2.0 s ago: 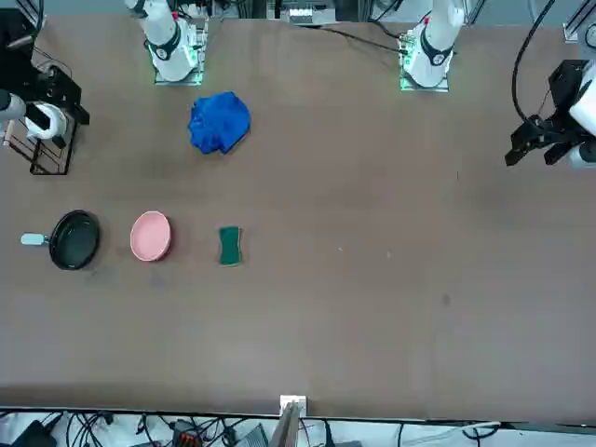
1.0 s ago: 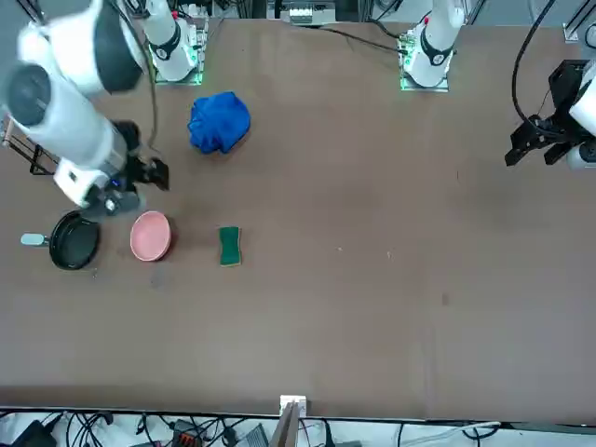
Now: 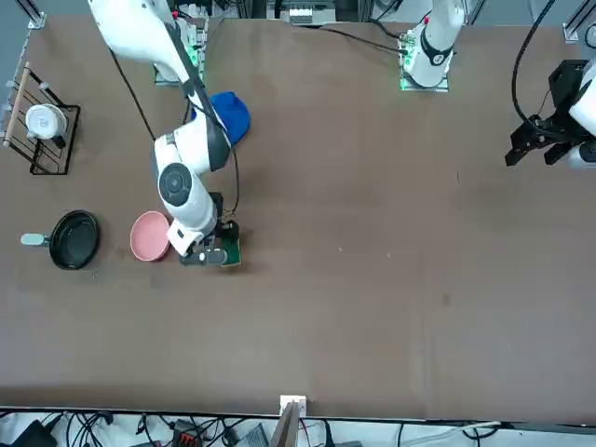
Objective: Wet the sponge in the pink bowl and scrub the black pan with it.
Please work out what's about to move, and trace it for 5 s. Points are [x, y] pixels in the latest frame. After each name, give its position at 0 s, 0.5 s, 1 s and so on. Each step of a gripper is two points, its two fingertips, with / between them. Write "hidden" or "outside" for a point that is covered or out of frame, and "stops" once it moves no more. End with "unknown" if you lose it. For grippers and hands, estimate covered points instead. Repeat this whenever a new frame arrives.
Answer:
green and yellow sponge: [230, 246] [230, 246] [230, 246] [230, 246] [219, 245] [188, 240] [156, 236] [150, 236] [154, 238] [131, 234] [101, 230]
left gripper: [237, 238]/[212, 240] [243, 243]/[220, 245] [241, 243]/[223, 245] [238, 243]/[225, 244] [226, 242]/[215, 243] [193, 238]/[183, 238] [161, 234]/[151, 234] [155, 234]/[144, 234] [158, 237]/[148, 237] [136, 232]/[125, 232] [106, 227]/[95, 227]

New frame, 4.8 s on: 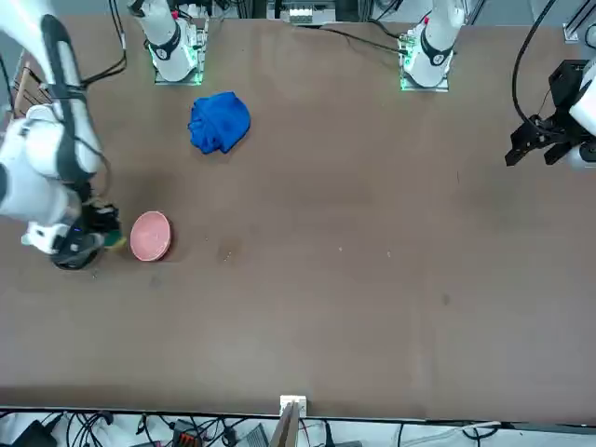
green and yellow sponge: [112, 231] [90, 229] [71, 228] [70, 240] [75, 247] [80, 236] [70, 232] [65, 243] [76, 251] [83, 240] [77, 227]
left gripper: [117, 228]/[106, 228] [95, 226]/[84, 225] [75, 225]/[65, 224] [74, 237]/[64, 236] [79, 245]/[69, 244] [84, 234]/[74, 232] [74, 229]/[64, 228] [69, 240]/[59, 239] [80, 248]/[70, 247] [87, 238]/[77, 236] [81, 225]/[71, 223]

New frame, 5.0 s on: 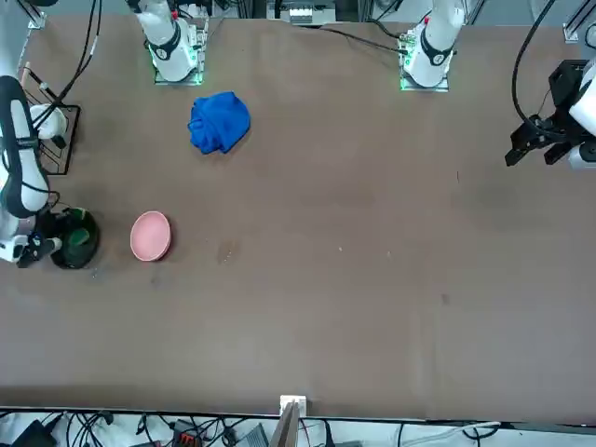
green and yellow sponge: [77, 227] [65, 229] [72, 237] [78, 245] [92, 248] [113, 247] [134, 245] [166, 245] [201, 245] [227, 245] [227, 245]
left gripper: [81, 225]/[71, 223] [69, 226]/[59, 225] [75, 234]/[65, 233] [82, 243]/[71, 241] [96, 246]/[85, 244] [118, 244]/[107, 243] [140, 243]/[129, 242] [171, 242]/[160, 241] [206, 243]/[195, 242] [232, 243]/[220, 242] [232, 244]/[215, 242]

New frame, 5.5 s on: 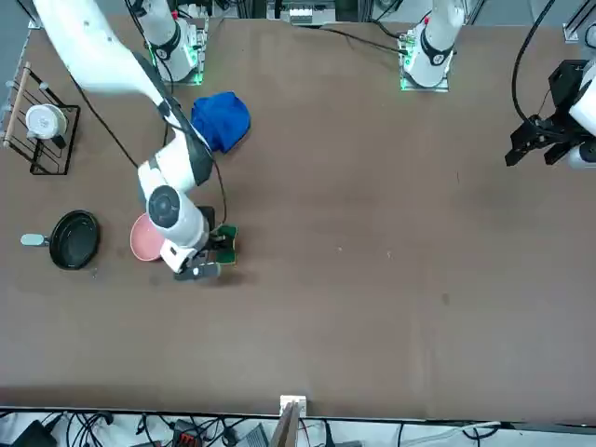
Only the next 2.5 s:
left gripper: [233, 245]/[210, 242] [192, 250]/[163, 248] [161, 243]/[128, 243] [125, 229]/[90, 230] [98, 209]/[62, 212] [87, 176]/[50, 178]

